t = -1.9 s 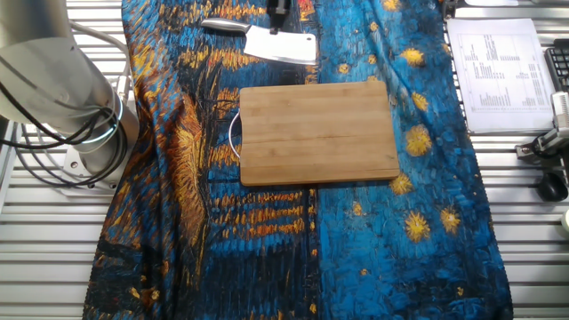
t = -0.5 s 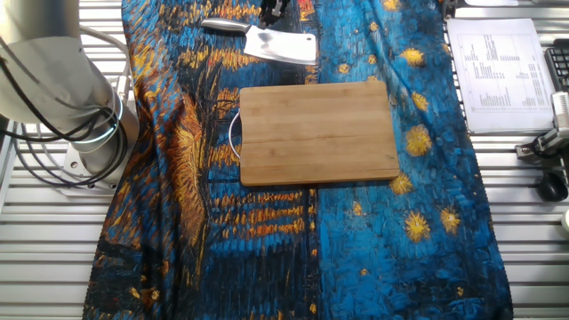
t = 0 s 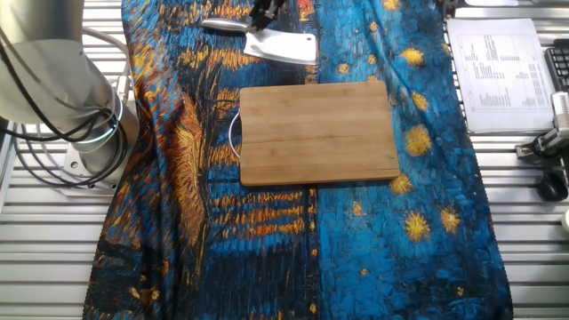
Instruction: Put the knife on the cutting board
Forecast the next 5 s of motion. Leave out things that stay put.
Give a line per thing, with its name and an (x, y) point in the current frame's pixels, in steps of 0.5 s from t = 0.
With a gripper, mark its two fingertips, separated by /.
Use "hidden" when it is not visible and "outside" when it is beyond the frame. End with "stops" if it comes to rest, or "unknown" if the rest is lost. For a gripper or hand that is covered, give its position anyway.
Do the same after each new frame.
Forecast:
gripper: (251, 21)/(250, 30) (248, 20)/(246, 32) (246, 23)/(243, 35) (245, 24)/(242, 36) (242, 26)/(240, 36) (242, 28)/(240, 35) (242, 28)/(240, 35) (242, 28)/(240, 35) (242, 28)/(240, 35) (242, 28)/(240, 35) (242, 19)/(241, 26)

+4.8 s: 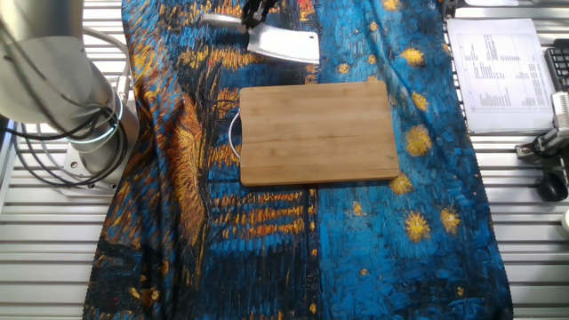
steel cleaver knife: (269, 37) (273, 35) (277, 32) (282, 31) (285, 27) (287, 24) (290, 22) stops
gripper: (243, 20)/(242, 27) (245, 18)/(244, 25) (252, 16)/(251, 23) (258, 11)/(257, 18) (260, 3)/(259, 11) outside/(266, 7) outside/(269, 4) outside outside outside outside/(286, 3)

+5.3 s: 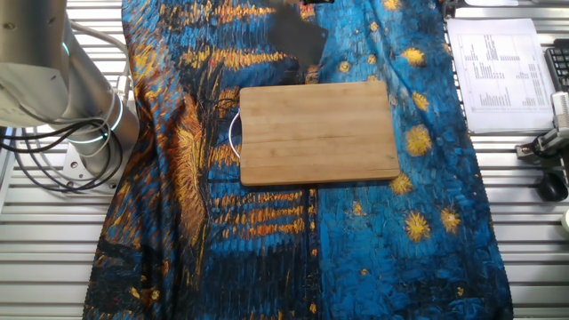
steel cleaver knife: (286, 24) (252, 49) stops
gripper: outside/(289, 0) outside outside outside outside outside outside outside (283, 1)/(283, 1) (280, 2)/(280, 2) (279, 3)/(279, 3)

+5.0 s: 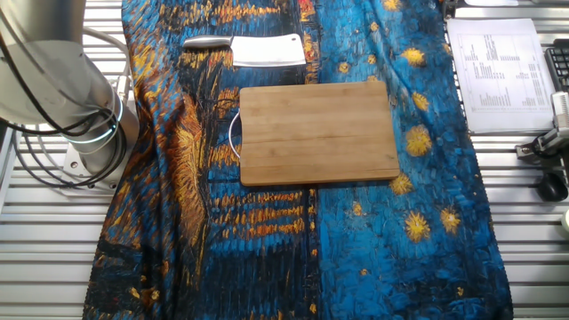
gripper: (279, 3)/(279, 3) (274, 5)/(274, 5) (267, 8)/(267, 8) (264, 8)/(264, 8) (265, 9)/(265, 9) (264, 11)/(264, 11) (262, 13)/(262, 13) (262, 11)/(264, 14) (262, 13)/(263, 14) (262, 17)/(262, 17) (261, 21)/(261, 21)

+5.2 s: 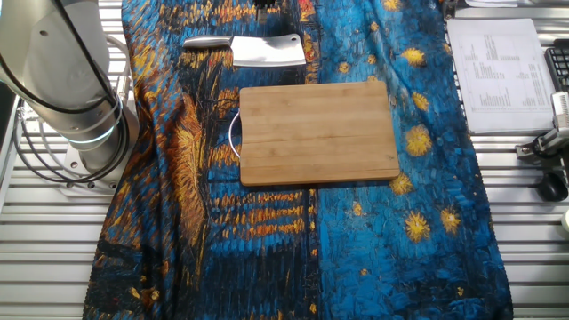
gripper: (261, 24)/(261, 24) (259, 25)/(262, 28) (258, 28)/(261, 31) (258, 31)/(260, 34) (258, 33)/(260, 36) (257, 34)/(259, 37) stops

